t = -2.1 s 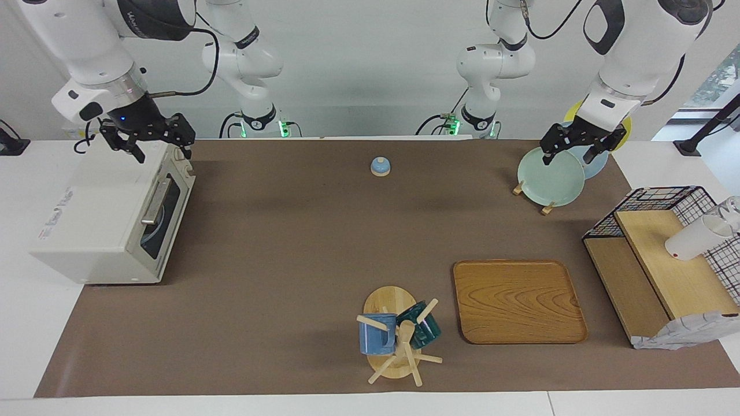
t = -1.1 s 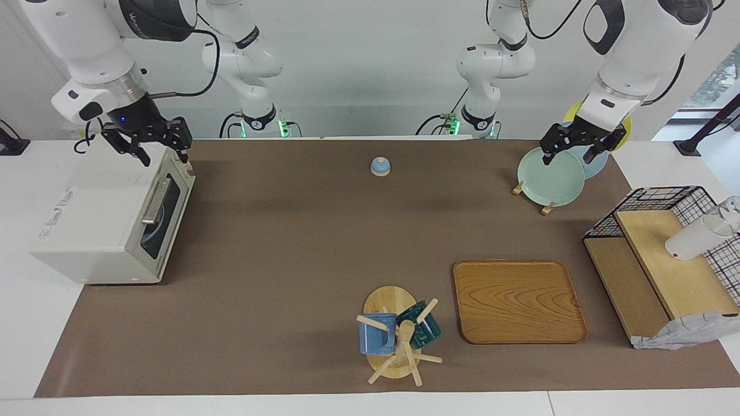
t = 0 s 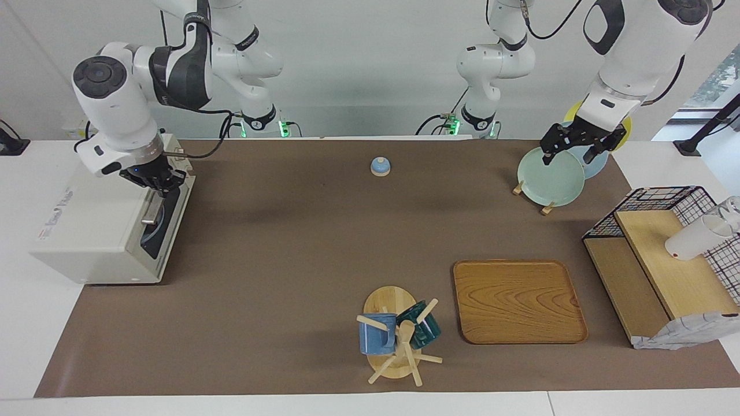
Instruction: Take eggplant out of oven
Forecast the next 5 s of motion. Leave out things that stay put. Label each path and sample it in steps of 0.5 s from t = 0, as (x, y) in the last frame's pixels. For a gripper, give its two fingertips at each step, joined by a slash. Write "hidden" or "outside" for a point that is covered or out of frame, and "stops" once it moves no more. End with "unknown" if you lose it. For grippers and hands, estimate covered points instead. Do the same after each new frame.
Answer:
toaster oven door: (164, 215) (164, 215) (169, 217) (182, 219) (193, 225) (199, 231) stops
light blue plate: (148, 220) (148, 220) (148, 220) (148, 220) (155, 221) (160, 222) stops
dark purple eggplant: hidden hidden hidden (150, 216) (159, 216) (163, 216) stops
robot's right gripper: (158, 193)/(158, 193) (155, 195)/(155, 195) (166, 198)/(166, 198) (213, 216)/(214, 216) (229, 230)/(229, 230) (231, 233)/(232, 233) (235, 236)/(235, 236) (229, 225)/(244, 226) (183, 206)/(203, 210) (185, 207)/(204, 210) (186, 214)/(204, 214)

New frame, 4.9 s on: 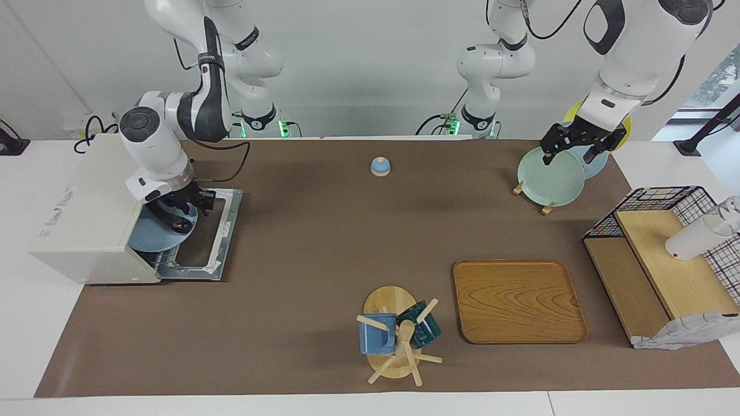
light blue plate: (165, 223) (167, 223) (194, 219) (226, 214) (291, 208) (381, 213) (388, 218) stops
dark purple eggplant: (168, 217) (169, 217) (196, 215) (227, 211) (291, 206) (380, 210) (391, 216) stops
robot's left gripper: (549, 162)/(587, 160) (549, 162)/(587, 160) (549, 162)/(587, 160) (549, 162)/(587, 160) (549, 162)/(587, 160) (549, 162)/(588, 160) (550, 163)/(588, 161) (541, 168)/(576, 162) (458, 196)/(485, 181) (399, 224)/(419, 205) (386, 233)/(401, 213)
robot's right gripper: (187, 212)/(206, 213) (193, 213)/(197, 213) (208, 210)/(209, 210) (278, 198)/(279, 198) (377, 197)/(378, 197) (413, 206)/(414, 206) (415, 216)/(429, 215) (333, 215)/(349, 216) (282, 227)/(282, 227) (247, 234)/(247, 234) (238, 237)/(238, 237)

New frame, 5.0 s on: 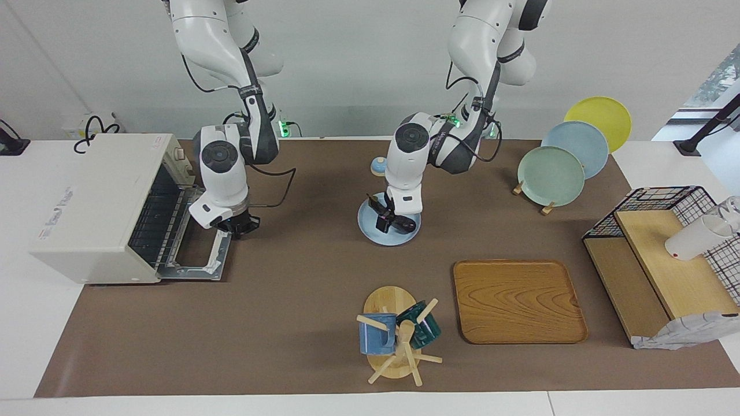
toaster oven door: (201, 233) (201, 233) (189, 224) (173, 217) (164, 215) stops
dark purple eggplant: (391, 216) (392, 216) (410, 223) (472, 245) (524, 269) (525, 286) (522, 291) stops
robot's left gripper: (386, 233)/(401, 213) (390, 232)/(400, 218) (400, 235)/(407, 227) (475, 257)/(485, 251) (522, 281)/(533, 277) (522, 300)/(534, 297) (518, 300)/(539, 295) (521, 298)/(553, 291) (537, 250)/(572, 243) (539, 188)/(576, 181) (529, 172)/(565, 168)
robot's right gripper: (237, 237)/(238, 237) (234, 237)/(234, 237) (217, 224)/(217, 224) (174, 207)/(174, 207) (158, 194)/(159, 194) (159, 179)/(165, 178) (149, 173)/(187, 172) stops

